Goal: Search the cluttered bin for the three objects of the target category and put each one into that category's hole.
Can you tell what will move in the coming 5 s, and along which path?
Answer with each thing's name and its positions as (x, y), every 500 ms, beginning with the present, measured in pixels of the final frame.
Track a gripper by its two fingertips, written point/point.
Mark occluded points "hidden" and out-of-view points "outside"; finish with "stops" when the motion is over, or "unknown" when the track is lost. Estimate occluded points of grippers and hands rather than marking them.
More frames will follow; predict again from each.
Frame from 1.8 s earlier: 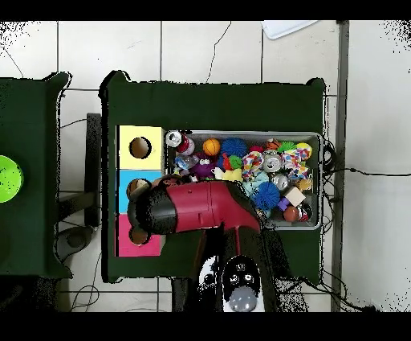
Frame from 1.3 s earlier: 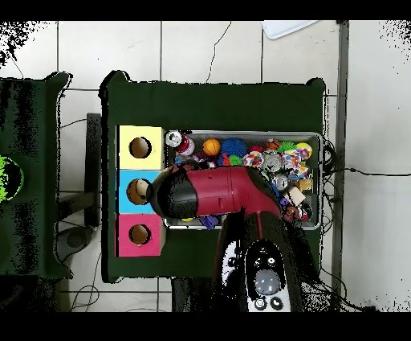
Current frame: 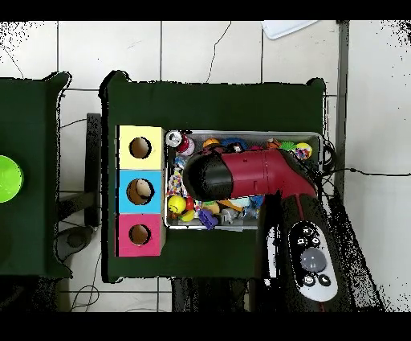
gripper: (220, 149)/(234, 146) (223, 147)/(237, 143) (213, 149)/(227, 146) (197, 155)/(211, 152) (186, 155)/(199, 153) (183, 150)/(196, 148) (187, 147)/(200, 145) (188, 146)/(201, 145) (188, 149)/(201, 149) (193, 156)/(206, 157) (191, 161)/(204, 163)

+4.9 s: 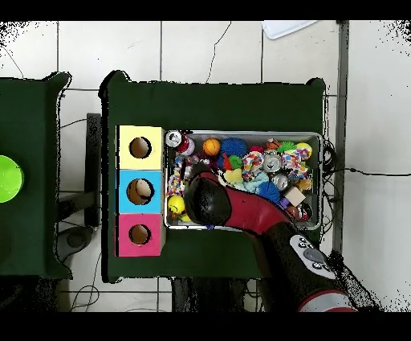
gripper: (192, 160)/(204, 161) (190, 165)/(202, 167) (189, 167)/(201, 171) (188, 170)/(200, 173) (189, 171)/(200, 174) (180, 176)/(192, 180) (172, 178)/(183, 182) (171, 178)/(183, 182) (175, 177)/(186, 181) (179, 172)/(190, 176) (179, 169)/(190, 173)

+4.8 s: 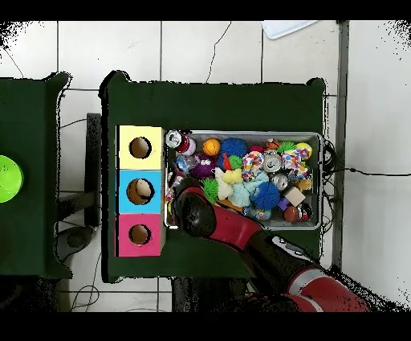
multicoloured spotted cloth: (179, 189) (179, 189) (179, 189) hidden (179, 189) (179, 189) hidden hidden hidden (186, 194) (186, 194)
gripper: (180, 170)/(190, 174) (179, 167)/(189, 172) (177, 165)/(188, 169) (173, 160)/(184, 165) (175, 158)/(186, 162) (177, 158)/(188, 163) (179, 159)/(189, 165) (185, 159)/(194, 166) (186, 158)/(195, 166) (186, 154)/(195, 163) (167, 171)/(176, 181)

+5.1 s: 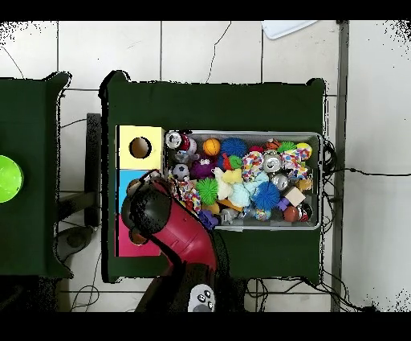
gripper: (162, 171)/(169, 183) (183, 152)/(188, 165) (198, 140)/(203, 154) (201, 139)/(206, 152) (206, 136)/(211, 150) (213, 132)/(217, 145) (202, 128)/(205, 142) (189, 127)/(191, 141) (195, 124)/(196, 138) (204, 125)/(205, 138) (203, 134)/(203, 147)

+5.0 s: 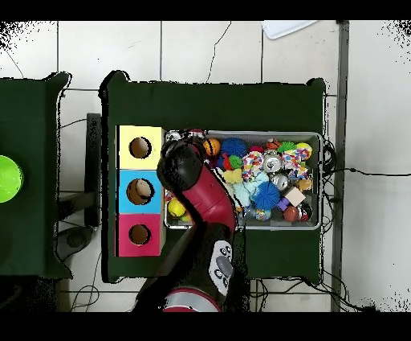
gripper: (203, 132)/(203, 145) (202, 140)/(202, 153) (201, 143)/(201, 155) (201, 144)/(201, 157) (201, 147)/(201, 159) (199, 148)/(199, 160) (194, 149)/(194, 161) (192, 149)/(192, 161) (201, 145)/(202, 156) (203, 149)/(204, 156) (195, 153)/(195, 153)

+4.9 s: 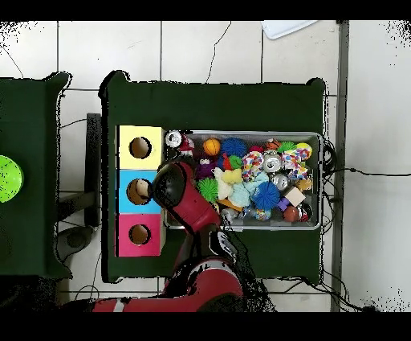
crushed red soda can: (178, 140) (176, 139) (183, 128) (196, 117) stops
multicoloured spotted cloth: hidden (188, 195) (188, 195) (190, 197) (190, 199) (190, 202) (189, 204) (188, 205) (189, 202) (189, 199) (189, 196)
gripper: (197, 153)/(197, 153) (186, 156)/(186, 156) (186, 149)/(187, 160) (185, 160)/(187, 171) (194, 166)/(196, 178) (197, 174)/(199, 185) (192, 180)/(195, 192) (187, 182)/(189, 194) (193, 170)/(194, 182) (205, 150)/(206, 162) (193, 150)/(193, 161)

